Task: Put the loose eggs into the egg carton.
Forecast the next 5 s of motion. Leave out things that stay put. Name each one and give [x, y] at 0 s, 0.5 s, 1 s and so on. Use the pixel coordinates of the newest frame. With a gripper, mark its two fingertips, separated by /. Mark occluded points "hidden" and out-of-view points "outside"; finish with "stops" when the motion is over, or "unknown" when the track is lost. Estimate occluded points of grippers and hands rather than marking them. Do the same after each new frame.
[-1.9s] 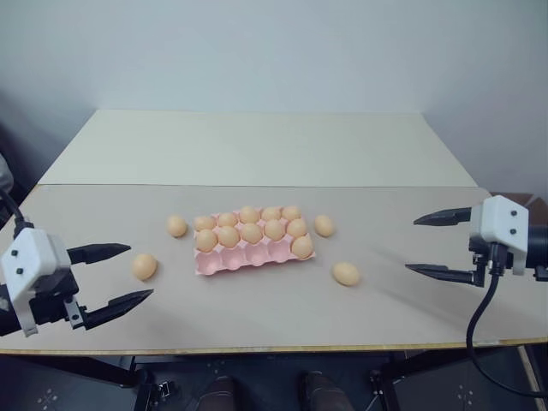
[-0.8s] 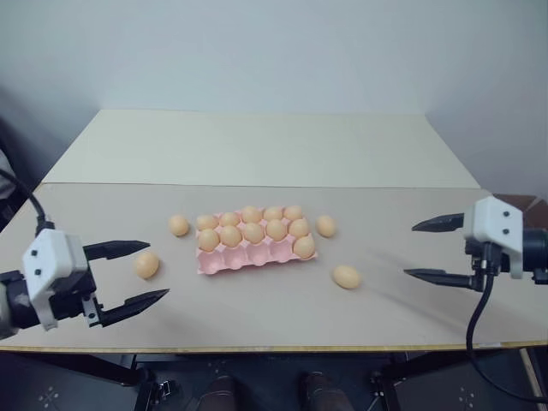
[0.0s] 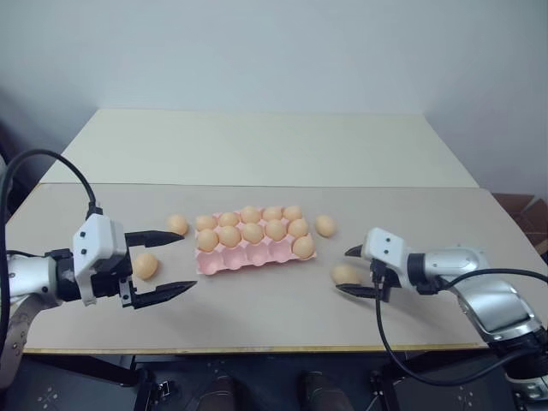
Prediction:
brown egg: [346, 276] [344, 271] [295, 230] [287, 242] [281, 249] [280, 249] [279, 249] [278, 249] stops
brown egg: [325, 226] [325, 226] hidden hidden [327, 226] [325, 226] [325, 226] [323, 226] [313, 228] [289, 234] [266, 241]
left gripper: [185, 237]/[198, 282] [172, 239]/[188, 282] [159, 240]/[177, 282] [157, 242]/[175, 285] [154, 243]/[172, 286] [144, 240]/[163, 283] [149, 236]/[167, 279] [159, 240]/[176, 284] [157, 245]/[174, 289] [148, 249]/[166, 291] [138, 252]/[158, 293]
right gripper: [344, 254]/[336, 286] [342, 259]/[334, 281] [295, 218]/[283, 241] [296, 218]/[284, 248] [328, 224]/[321, 261] [390, 236]/[383, 276] [381, 220]/[370, 254] [340, 210]/[329, 239] [315, 213]/[305, 240] [289, 220]/[280, 247] [262, 228]/[256, 253]

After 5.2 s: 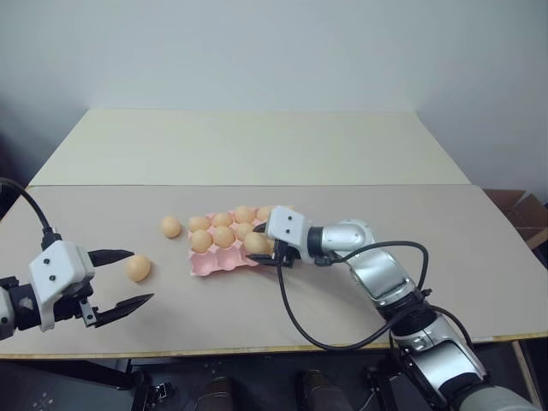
brown egg: [256, 243] [252, 253] [255, 254] stops
brown egg: [138, 268] [138, 268] [140, 267] [143, 265] [144, 265] [146, 267] [148, 268] [174, 255] [229, 246] [231, 250] [232, 256]
left gripper: [134, 253]/[155, 294] [130, 248]/[153, 288] [113, 246]/[140, 283] [69, 258]/[106, 286] [110, 242]/[142, 263] [130, 248]/[155, 265] [150, 254]/[167, 267] [186, 243]/[198, 257] [243, 235]/[250, 253] [201, 233]/[215, 256] [147, 231]/[170, 260]
right gripper: [252, 230]/[246, 256] [276, 230]/[270, 270] [321, 237]/[317, 278] [362, 235]/[356, 276] [360, 222]/[348, 261] [360, 222]/[347, 262] [361, 223]/[347, 262] [364, 225]/[348, 263] [372, 229]/[353, 265] stops

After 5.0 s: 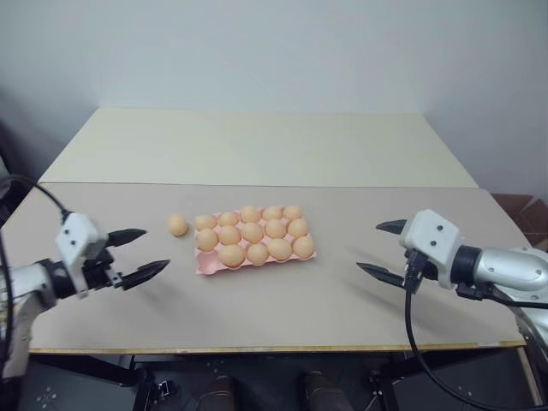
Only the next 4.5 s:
brown egg: [177, 225] [178, 225] [180, 224] [181, 223] [182, 223] [176, 225] [167, 234] [200, 240] [205, 250] [209, 260]
left gripper: [147, 231]/[170, 260] [134, 233]/[159, 259] [150, 224]/[175, 246] [166, 214]/[190, 233] [179, 212]/[198, 227] [183, 214]/[198, 227] [180, 222]/[191, 239] [217, 229]/[224, 250] [191, 231]/[201, 261] [166, 233]/[178, 273]
right gripper: [375, 227]/[356, 263] [373, 228]/[356, 264] [374, 230]/[357, 266] [375, 232]/[359, 269] [380, 232]/[361, 268] [381, 233]/[362, 269] [376, 234]/[360, 274] [373, 234]/[357, 274] stops

